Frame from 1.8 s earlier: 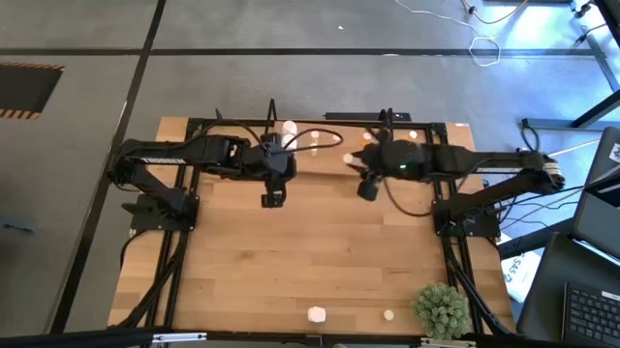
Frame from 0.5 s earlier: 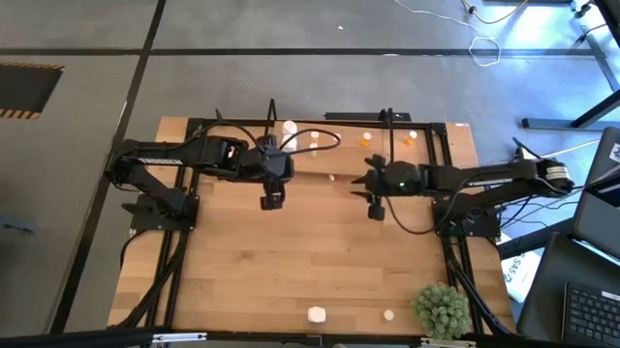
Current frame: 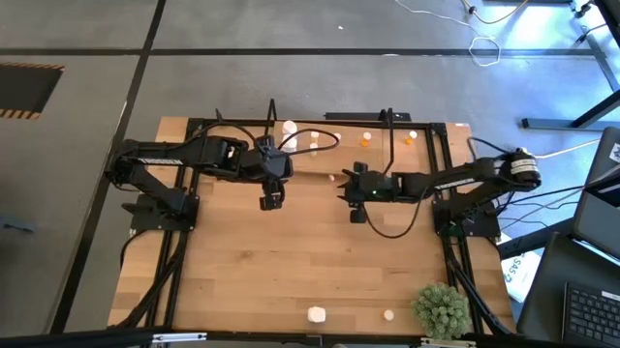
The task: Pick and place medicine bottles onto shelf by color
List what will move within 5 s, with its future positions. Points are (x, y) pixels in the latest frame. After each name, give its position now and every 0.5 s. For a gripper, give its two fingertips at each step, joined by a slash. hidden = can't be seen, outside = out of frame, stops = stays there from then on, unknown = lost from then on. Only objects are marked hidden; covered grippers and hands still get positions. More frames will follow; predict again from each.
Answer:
robot's left gripper: (288, 169)/(289, 180) (288, 169)/(289, 180) (286, 173)/(288, 184) (292, 198)/(293, 209) (309, 207)/(310, 217) (316, 201)/(318, 210) (330, 192)/(333, 200) (325, 180)/(329, 188) stops
robot's right gripper: (337, 196)/(338, 187) (332, 193)/(333, 185) (329, 190)/(330, 182) (344, 200)/(345, 191) (358, 208)/(359, 198) (359, 209)/(359, 199) (360, 210)/(360, 200) stops

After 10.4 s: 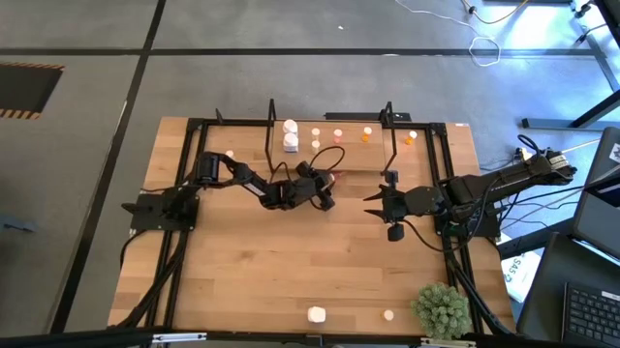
robot's left gripper: (328, 169)/(334, 179) (331, 172)/(337, 182) (332, 176)/(337, 187) (333, 183)/(338, 193) (334, 186)/(341, 196) (336, 185)/(344, 194) (339, 183)/(347, 192) (337, 183)/(345, 191) (336, 181)/(346, 190) (335, 181)/(346, 189) (340, 177)/(350, 185)

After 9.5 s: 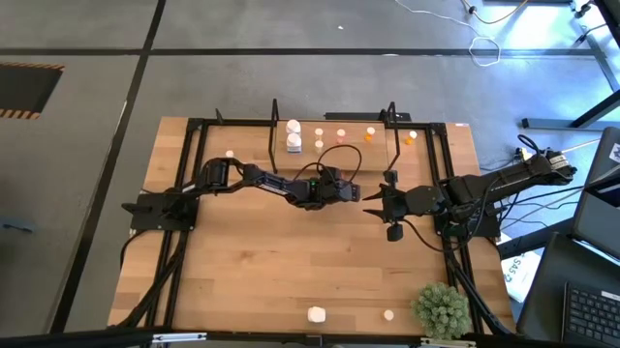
pink medicine bottle with white cap: (344, 179) (345, 180) (345, 182) (345, 183) (339, 184) hidden hidden hidden hidden (317, 174) (298, 194)
robot's left gripper: (340, 180)/(352, 183) (341, 180)/(350, 182) (342, 183)/(348, 184) (343, 191)/(348, 193) (333, 191)/(338, 193) (329, 190)/(335, 193) (324, 184)/(329, 188) (324, 186)/(329, 191) (319, 167)/(323, 172) (314, 168)/(317, 174) (290, 195)/(292, 201)

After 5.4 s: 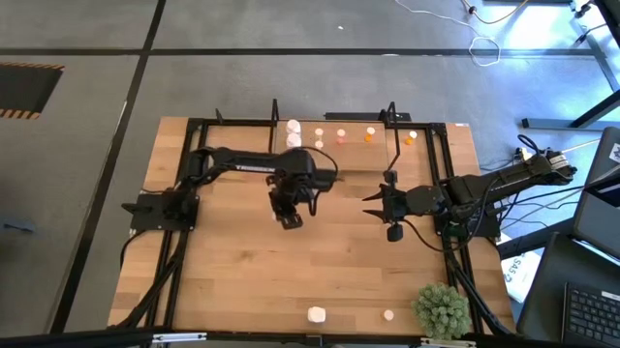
pink medicine bottle with white cap: (280, 214) (280, 225) (280, 228) (280, 230) (279, 231) (278, 233) (278, 231) stops
robot's left gripper: (274, 215)/(276, 221) (273, 226)/(275, 232) (272, 231)/(274, 237) (275, 230)/(276, 236) (276, 231)/(277, 237) (278, 233)/(279, 239) (280, 235)/(282, 241) (280, 228)/(281, 239) (278, 224)/(281, 236) (270, 211)/(273, 224) (263, 212)/(268, 226)

